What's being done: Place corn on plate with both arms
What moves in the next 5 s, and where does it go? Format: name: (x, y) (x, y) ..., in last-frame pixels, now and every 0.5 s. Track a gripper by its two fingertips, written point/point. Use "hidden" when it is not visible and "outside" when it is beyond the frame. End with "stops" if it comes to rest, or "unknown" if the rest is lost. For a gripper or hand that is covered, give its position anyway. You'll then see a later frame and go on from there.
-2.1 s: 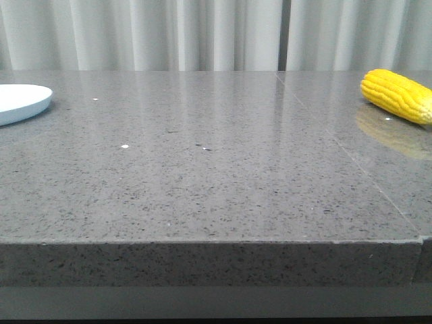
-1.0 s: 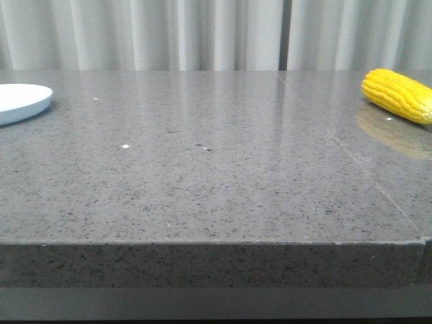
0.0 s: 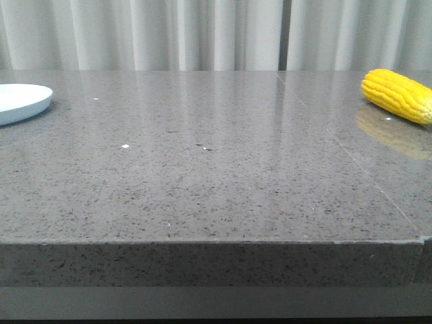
pale blue plate: (0, 105) (0, 105) (0, 105) (0, 105) (0, 105) (0, 105) (0, 105) (12, 99) (63, 73) (110, 84) (156, 109)
robot's left gripper: outside outside outside outside outside outside outside outside outside (109, 35)/(110, 35) (129, 81)/(141, 78)

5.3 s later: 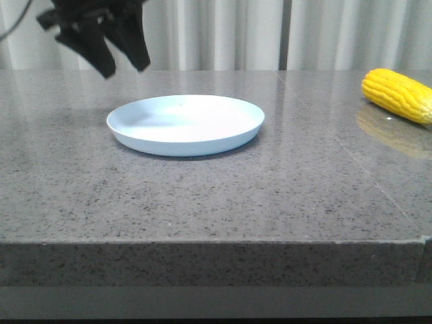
yellow corn cob: (400, 96) (400, 96) (400, 96) (400, 96) (400, 96) (400, 96) (400, 96) (400, 96) (401, 96) (398, 84) (318, 19)
robot's left gripper: (117, 42)/(144, 37) outside outside outside stops
robot's right gripper: outside outside outside outside outside outside outside (409, 53)/outside (378, 101)/(422, 101) (385, 102)/(414, 102) (297, 16)/(326, 18)

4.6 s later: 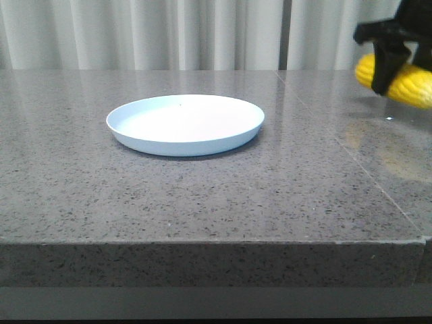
yellow corn cob: (398, 81) (300, 9) (210, 76) (197, 90) (185, 104) stops
robot's right gripper: (381, 93)/(410, 92) (269, 10)/(299, 14) (190, 84)/(222, 89) (173, 100)/(219, 106) outside outside outside outside outside stops

